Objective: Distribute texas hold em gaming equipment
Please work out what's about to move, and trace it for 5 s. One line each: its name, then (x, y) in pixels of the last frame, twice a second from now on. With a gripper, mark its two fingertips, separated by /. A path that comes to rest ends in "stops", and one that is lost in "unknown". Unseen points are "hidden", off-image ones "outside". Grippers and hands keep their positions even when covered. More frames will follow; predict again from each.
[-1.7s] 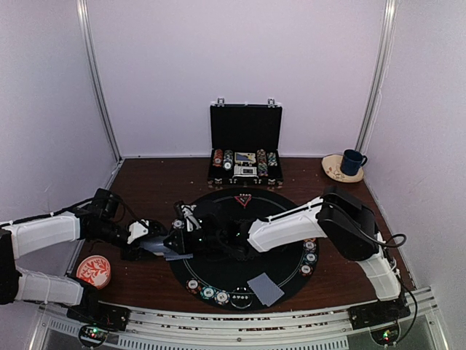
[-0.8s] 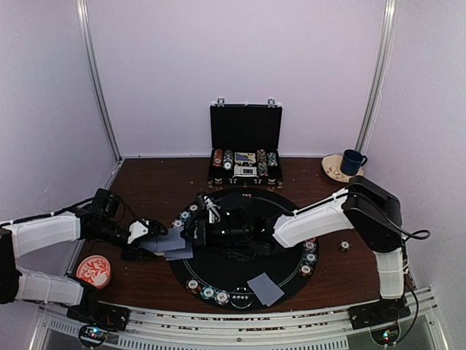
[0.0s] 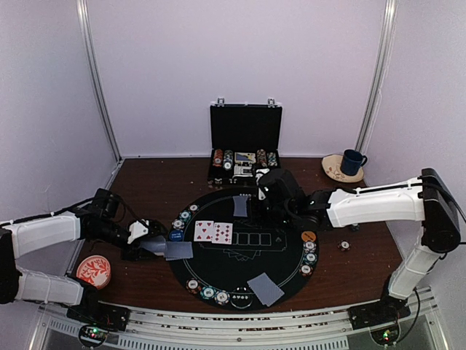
blue-backed playing card with red pips: (241, 206) hidden hidden hidden hidden (242, 235) (242, 235) (242, 234) (242, 234) (242, 233) hidden
robot's right gripper: (248, 203)/(248, 203) (270, 210)/(270, 210) (251, 231)/(251, 231) (240, 235)/(240, 235) (242, 243)/(242, 243) (240, 243)/(240, 243) (241, 244)/(241, 244) (240, 243)/(240, 243) (240, 243)/(240, 242) (239, 244)/(241, 239) (237, 246)/(240, 237)

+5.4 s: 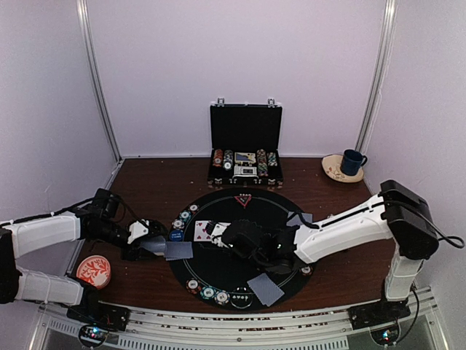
robot's right gripper: (233, 240)/(239, 228) (190, 227)/(219, 208) (164, 248)/(190, 240) (150, 243)/(175, 236) (155, 236)/(176, 229) (160, 239)/(175, 231) (152, 240)/(169, 230) (160, 239)/(171, 233) (166, 238)/(168, 237) (168, 238)/(173, 234) (161, 240)/(173, 231)

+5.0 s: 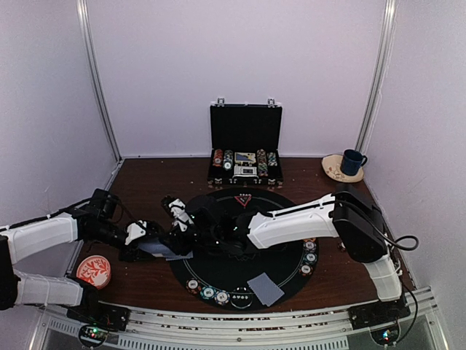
robot's right gripper: (161, 239)/(172, 231) (201, 213)/(227, 203) (225, 205)/(252, 200) (237, 202)/(262, 200) (232, 199)/(255, 196) (231, 197)/(251, 194) (231, 197)/(249, 194) (231, 198)/(249, 195) (218, 211)/(235, 205) (199, 221)/(217, 213) (181, 215)/(200, 208)

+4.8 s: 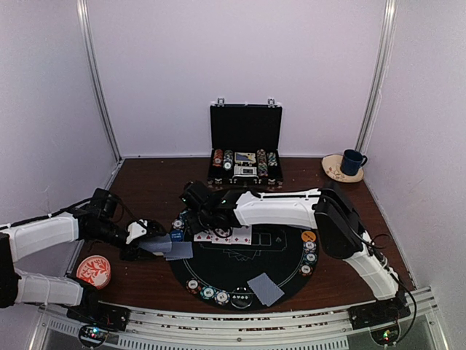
robot's right gripper: (189, 221)/(207, 213) (180, 222)/(199, 216) (179, 227)/(197, 221) (179, 229)/(197, 222) (180, 231)/(198, 224) (179, 232)/(200, 224) (182, 235)/(201, 227) (179, 237)/(198, 229) (183, 242)/(204, 233) (180, 245)/(203, 236) (178, 249)/(202, 239)

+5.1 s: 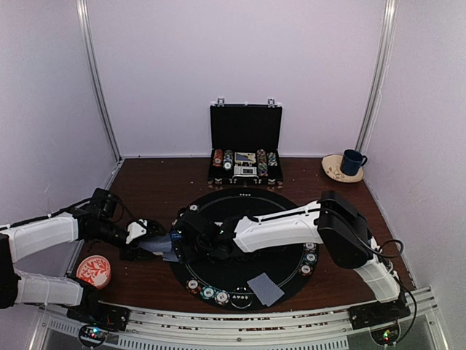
robot's right gripper: (178, 249)/(202, 239) (180, 248)/(205, 238) (177, 248)/(203, 238) (179, 245)/(205, 236) (175, 246)/(200, 237) (174, 247)/(199, 238) (171, 246)/(196, 238) (177, 242)/(204, 234) (182, 231)/(209, 224) (176, 232)/(201, 226) (180, 228)/(206, 223)

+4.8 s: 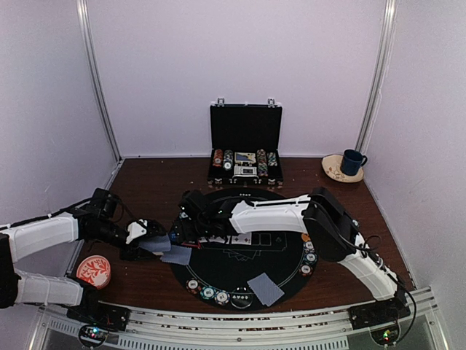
blue-backed playing card: (157, 244) (157, 244) (157, 244) (157, 244) (157, 244) (157, 244) (157, 244) (165, 241) (177, 237) (198, 231) (242, 223)
robot's right gripper: (178, 229)/(204, 224) (179, 228)/(205, 222) (185, 221)/(212, 215) (167, 237)/(187, 231) (158, 237)/(173, 231) (164, 241)/(172, 235) (160, 237)/(166, 233) (162, 239)/(165, 236) (171, 239)/(171, 239) (205, 226)/(205, 226) (258, 223)/(258, 223)

